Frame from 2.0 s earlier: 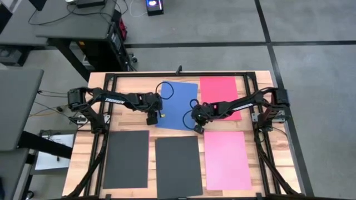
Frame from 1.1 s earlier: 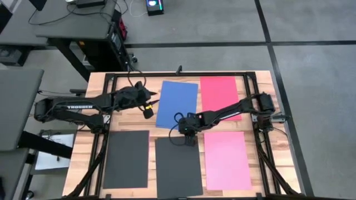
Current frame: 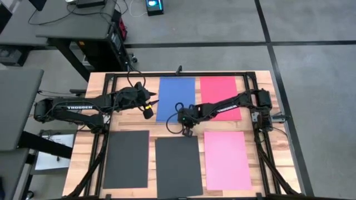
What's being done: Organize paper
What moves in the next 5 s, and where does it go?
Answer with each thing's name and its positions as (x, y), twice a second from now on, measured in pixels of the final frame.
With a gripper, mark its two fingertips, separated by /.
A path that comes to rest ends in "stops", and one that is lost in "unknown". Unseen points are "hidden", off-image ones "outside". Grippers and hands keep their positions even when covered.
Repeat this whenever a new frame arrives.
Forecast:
robot's left gripper: (157, 94)/(159, 100) (157, 94)/(159, 100) (155, 97)/(157, 102) (152, 100)/(155, 105) (151, 103)/(153, 108) stops
robot's right gripper: (185, 122)/(185, 122) (185, 119)/(185, 119) (184, 122)/(184, 122) (185, 121)/(185, 121) (193, 112)/(193, 112) (196, 108)/(196, 108) (199, 106)/(199, 106) (196, 109)/(196, 109) stops

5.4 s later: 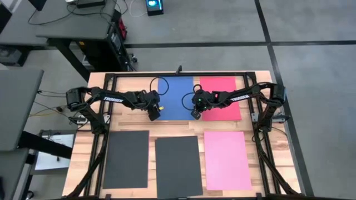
robot's left gripper: (152, 104)/(155, 109) (151, 100)/(154, 104) (158, 108)/(160, 113) (151, 135)/(152, 141) (151, 144)/(151, 149) (148, 143)/(148, 148) (151, 143)/(152, 149) (153, 144)/(153, 150) (156, 142)/(156, 148) (158, 141)/(158, 147) (155, 140)/(156, 145)
robot's right gripper: (194, 109)/(194, 109) (195, 109)/(195, 109) (194, 111)/(194, 111) (200, 140)/(200, 140) (202, 143)/(202, 143) (202, 143)/(202, 143) (202, 143)/(202, 143) (200, 142)/(200, 142) stops

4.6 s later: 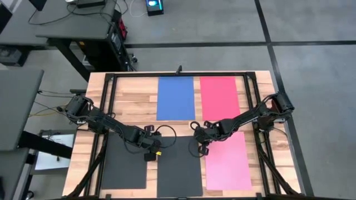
robot's left gripper: (158, 141)/(158, 147) (155, 139)/(155, 145) (166, 133)/(166, 139) (175, 124)/(176, 129) (182, 127)/(182, 133) (185, 128)/(186, 134) (184, 126)/(186, 131) stops
robot's right gripper: (198, 141)/(198, 141) (199, 140)/(199, 140) (199, 151)/(199, 151) (198, 170)/(198, 170) (197, 195)/(197, 195) outside (198, 198)/(198, 198) (198, 197)/(198, 197) (199, 196)/(199, 196) (199, 195)/(199, 195) (198, 192)/(198, 192)

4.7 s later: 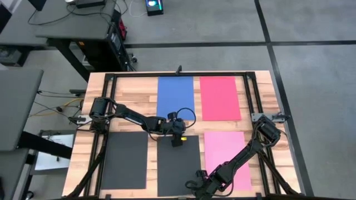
robot's left gripper: (184, 126)/(185, 131) (184, 124)/(184, 130) (186, 122)/(187, 128) (168, 127)/(169, 134) (154, 139)/(156, 145) (150, 143)/(152, 148) (151, 144)/(153, 149) (153, 142)/(155, 148) (154, 140)/(156, 145) (155, 135)/(157, 140) (153, 135)/(155, 140)
robot's right gripper: (199, 194)/(199, 194) (198, 194)/(198, 194) (201, 195)/(201, 195) (202, 173)/(202, 173) (198, 150)/(198, 150) (200, 140)/(200, 140) (200, 139)/(200, 139) (199, 140)/(199, 140) (197, 141)/(197, 141) (197, 139)/(197, 139) (197, 136)/(197, 136)

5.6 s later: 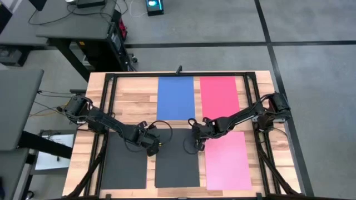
robot's left gripper: (150, 136)/(152, 141) (149, 134)/(151, 139) (149, 134)/(151, 139) (146, 152)/(146, 157) (139, 177)/(139, 182) (144, 184)/(143, 193) (142, 182)/(142, 192) (140, 178)/(140, 189) (138, 176)/(139, 186) (135, 173)/(136, 183) (132, 170)/(133, 180)
robot's right gripper: (197, 135)/(197, 135) (198, 135)/(198, 135) (199, 134)/(199, 134) (187, 139)/(187, 139) (184, 137)/(184, 137) (184, 141)/(184, 141) stops

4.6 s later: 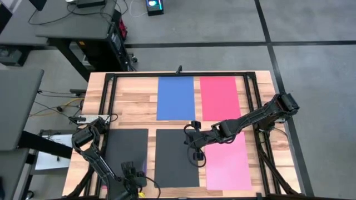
robot's right gripper: (184, 143)/(184, 143) (184, 143)/(184, 143) (184, 143)/(184, 143) (184, 143)/(184, 143) (184, 143)/(184, 143) (184, 143)/(184, 143) (184, 143)/(184, 143) (177, 153)/(177, 153) (154, 168)/(152, 162) (142, 173)/(139, 165) (141, 169)/(140, 164)

